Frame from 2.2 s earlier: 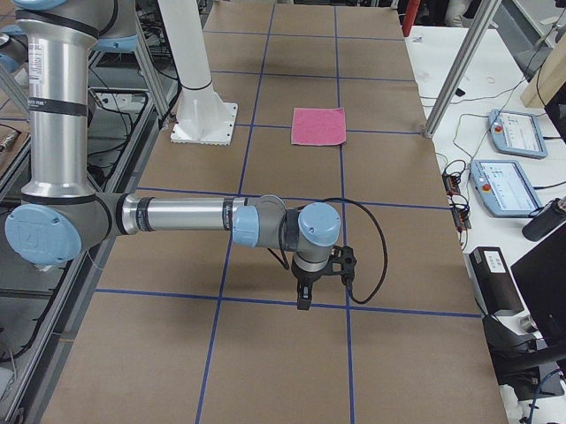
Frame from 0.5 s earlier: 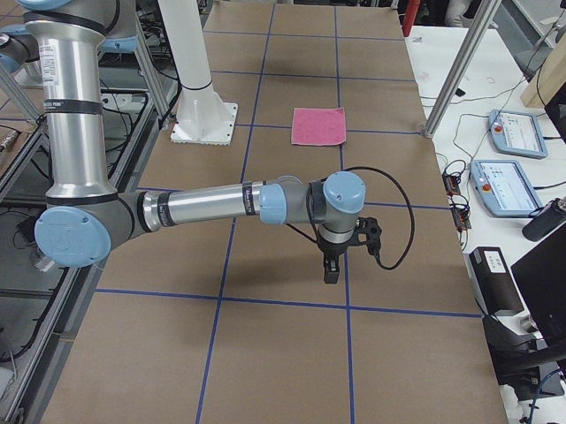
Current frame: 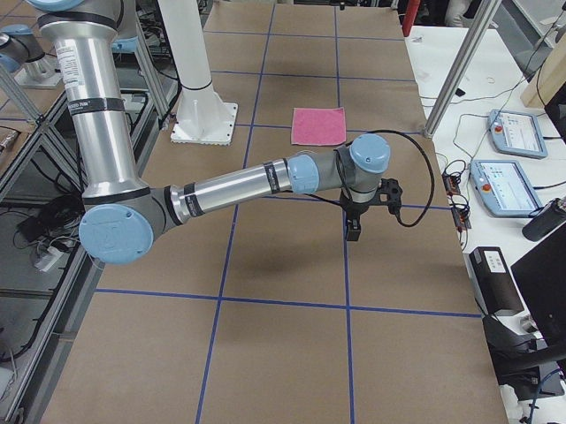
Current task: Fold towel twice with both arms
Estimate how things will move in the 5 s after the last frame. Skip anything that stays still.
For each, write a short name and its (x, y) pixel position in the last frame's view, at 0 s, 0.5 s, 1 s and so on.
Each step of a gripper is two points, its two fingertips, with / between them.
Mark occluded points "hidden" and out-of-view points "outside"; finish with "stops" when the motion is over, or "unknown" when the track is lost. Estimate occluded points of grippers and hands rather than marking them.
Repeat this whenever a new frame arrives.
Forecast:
robot's left gripper: outside/(340, 6) (330, 39)/(333, 43) (321, 60)/(327, 63) (307, 80)/(314, 83) (301, 96)/(308, 100) (300, 101)/(306, 106) (298, 103)/(304, 108) (297, 105)/(303, 110) stops
robot's right gripper: (347, 211)/(349, 239) (352, 178)/(352, 204) (350, 148)/(345, 172) (329, 133)/(322, 154) (321, 130)/(314, 151) (321, 127)/(314, 148) stops

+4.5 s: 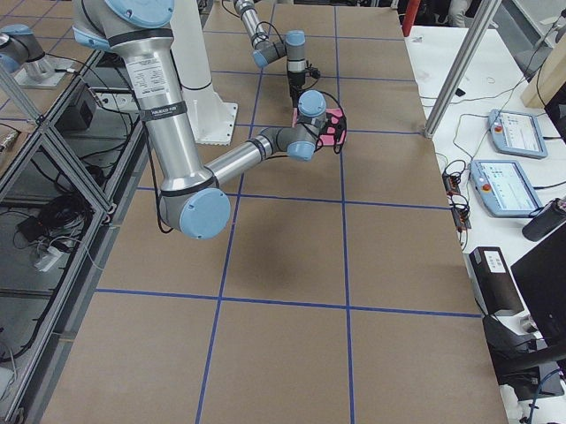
robot's right gripper: (321, 125)/(315, 146) (321, 125)/(315, 146) (321, 125)/(315, 146) (321, 125)/(315, 146) (321, 126)/(315, 147) (321, 126)/(315, 147) (318, 124)/(311, 145) (312, 115)/(304, 134) (308, 118)/(300, 137) (304, 123)/(296, 141) (301, 127)/(294, 144)

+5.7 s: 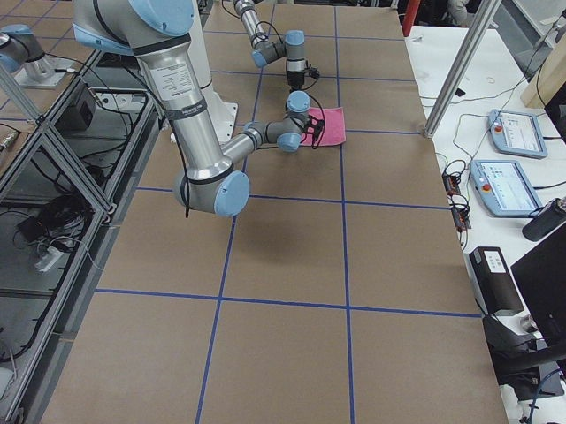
pink and grey towel: (318, 126) (318, 126) (318, 126) (319, 126) (320, 125) (322, 125) (324, 124) (326, 124) stops
robot's left gripper: (296, 112)/(296, 112) (296, 112)/(296, 112) (296, 112)/(296, 112) (296, 111)/(296, 111) (296, 109)/(296, 109) (302, 105)/(302, 105) (310, 100)/(311, 100) (313, 99)/(313, 100) (317, 99)/(317, 99) (320, 103)/(320, 103) (321, 102)/(321, 102)
robot's right gripper: (300, 129)/(294, 144) (299, 132)/(294, 145) (298, 136)/(295, 142) (297, 138)/(297, 138) (298, 133)/(298, 134) (303, 130)/(302, 130) (310, 128)/(310, 128) (317, 127)/(317, 127) (322, 126)/(322, 127) (327, 128)/(327, 129) (333, 127)/(333, 128)

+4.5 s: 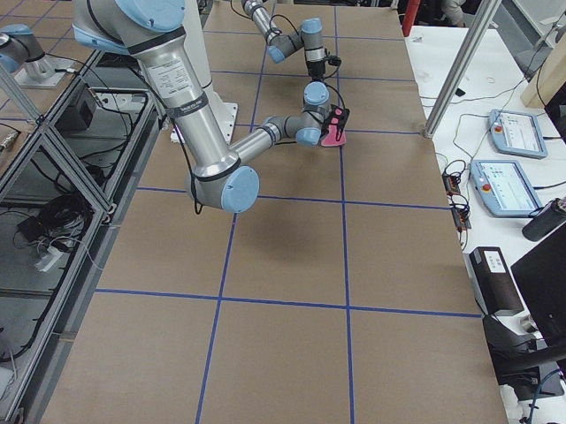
robot's left gripper: (320, 103)/(320, 103) (321, 102)/(321, 102) (322, 102)/(322, 102) (324, 101)/(324, 101) (326, 103)/(327, 103) (328, 104)/(328, 104) (329, 103)/(329, 104) (325, 99)/(334, 102) (332, 88)/(342, 91) (335, 76)/(346, 78) (335, 76)/(345, 78)
robot's right gripper: (327, 128)/(327, 129) (333, 127)/(333, 128) (336, 129)/(336, 130) (338, 129)/(338, 130) (338, 128)/(338, 128) (338, 127)/(338, 128) (339, 124)/(337, 131) (342, 118)/(334, 136) (340, 117)/(332, 135) (334, 118)/(326, 136) (333, 119)/(325, 137)

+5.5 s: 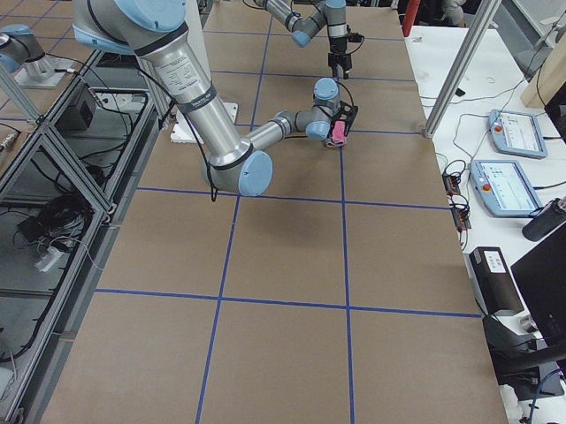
robot's right gripper: (338, 116)/(330, 134) (341, 119)/(332, 136) (341, 120)/(333, 137) (344, 119)/(336, 136) (350, 120)/(342, 136) (355, 117)/(346, 134) (357, 115)/(348, 132) (353, 111)/(345, 128) (345, 117)/(336, 133) (340, 121)/(330, 136) (341, 122)/(332, 138)

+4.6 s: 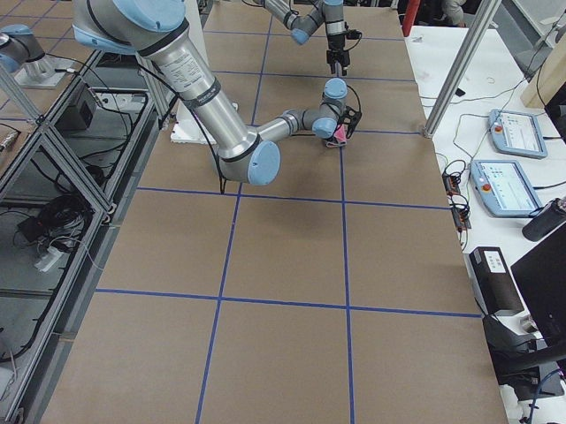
robot's left gripper: (333, 73)/(343, 75) (333, 73)/(343, 75) (333, 73)/(343, 75) (333, 72)/(343, 74) (334, 71)/(344, 73) (334, 71)/(345, 73) (334, 70)/(344, 72) (328, 78)/(338, 79) (319, 93)/(327, 95) (322, 104)/(330, 106) (324, 105)/(332, 107)
robot's right gripper: (339, 122)/(330, 138) (342, 122)/(333, 137) (347, 122)/(338, 136) (348, 128)/(346, 131) (352, 129)/(350, 132) (358, 125)/(349, 139) (365, 123)/(355, 138) (380, 116)/(370, 133) (389, 114)/(378, 131) stops

